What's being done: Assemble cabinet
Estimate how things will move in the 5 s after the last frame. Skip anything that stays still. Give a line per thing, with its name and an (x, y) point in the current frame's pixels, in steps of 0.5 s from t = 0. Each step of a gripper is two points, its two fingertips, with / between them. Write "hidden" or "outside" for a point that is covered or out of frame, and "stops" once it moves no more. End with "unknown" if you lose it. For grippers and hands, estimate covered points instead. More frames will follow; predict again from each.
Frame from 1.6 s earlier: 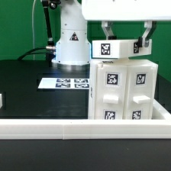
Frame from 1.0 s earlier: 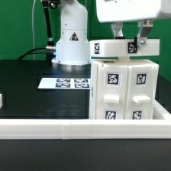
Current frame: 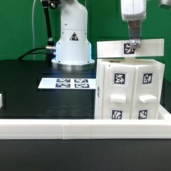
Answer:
white cabinet top block with tags: (130, 49) (132, 49) (134, 49) stops
white cabinet body with two doors: (129, 92) (131, 92) (133, 92) stops
gripper: (136, 45)/(135, 47) (142, 45)/(138, 47) (146, 37)/(143, 38) (146, 34)/(147, 34) (138, 34)/(162, 32) (134, 35)/(169, 31) (128, 37)/outside (125, 40)/(167, 34) (132, 40)/(162, 36) (134, 42)/(152, 38) (131, 48)/(147, 42)

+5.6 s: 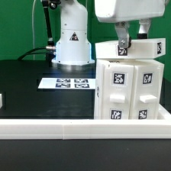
white cabinet top block with tags: (130, 49) (131, 49) (135, 50) (135, 51) (135, 51) (137, 51) (139, 51) (140, 52) (141, 52) (139, 53) (138, 53)
white cabinet body with two doors: (129, 92) (129, 92) (131, 92) (133, 92) (134, 93) (135, 93) (136, 94) (136, 94) (137, 94) (136, 93) (135, 93)
gripper: (126, 46)/(140, 43) (122, 47)/(143, 44) (120, 46)/(148, 45) (120, 46)/(150, 46) (120, 47)/(148, 47) (123, 47)/(143, 47) (127, 48)/(139, 47) (134, 48)/(134, 47) (140, 47)/(132, 47) (140, 47)/(130, 48) (145, 38)/(138, 35)

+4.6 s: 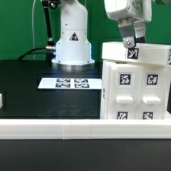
gripper: (140, 46)/(131, 46) (145, 39)/(137, 37) (130, 37)/(144, 34) (121, 39)/(153, 33) (117, 41)/(161, 34) (117, 43)/(162, 37) (122, 46)/(159, 40) (122, 49)/(152, 43) (124, 52)/(153, 46) (128, 53)/(148, 49) (126, 53)/(148, 49)

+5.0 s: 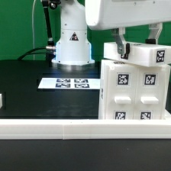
white cabinet top block with tags: (138, 54) (139, 54) (137, 54) (138, 54) (139, 54) (143, 54) (143, 54) (143, 53) (133, 55) stops
white cabinet body with two doors: (134, 93) (135, 93) (136, 93) (136, 93) (136, 93) (137, 93) (137, 93) (138, 92) (130, 93) stops
gripper: (126, 53)/(148, 49) (123, 53)/(152, 50) (123, 52)/(153, 51) (125, 51)/(150, 51) (129, 51)/(145, 51) (137, 51)/(139, 52) (141, 51)/(136, 52) (145, 49)/(139, 50) (148, 46)/(141, 46) (149, 43)/(144, 42) (127, 40)/(151, 36)

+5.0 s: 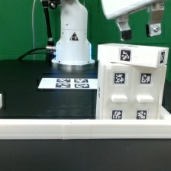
gripper: (127, 40)/(151, 36) (119, 41)/(155, 35) (113, 44)/(158, 38) (110, 44)/(153, 39) (125, 42)/(154, 38) (129, 50)/(155, 46) (123, 54)/(150, 50) (122, 54)/(143, 52) (119, 54)/(146, 52) (116, 53)/(147, 52) (117, 52)/(146, 52)

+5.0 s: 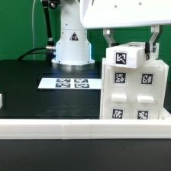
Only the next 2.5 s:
white cabinet top block with tags: (133, 55) (135, 55) (138, 56) (137, 55) (136, 55) (134, 55)
gripper: (117, 52)/(146, 52) (119, 52)/(141, 53) (125, 52)/(135, 54) (131, 50)/(128, 53) (131, 51)/(127, 54) (132, 51)/(127, 56)

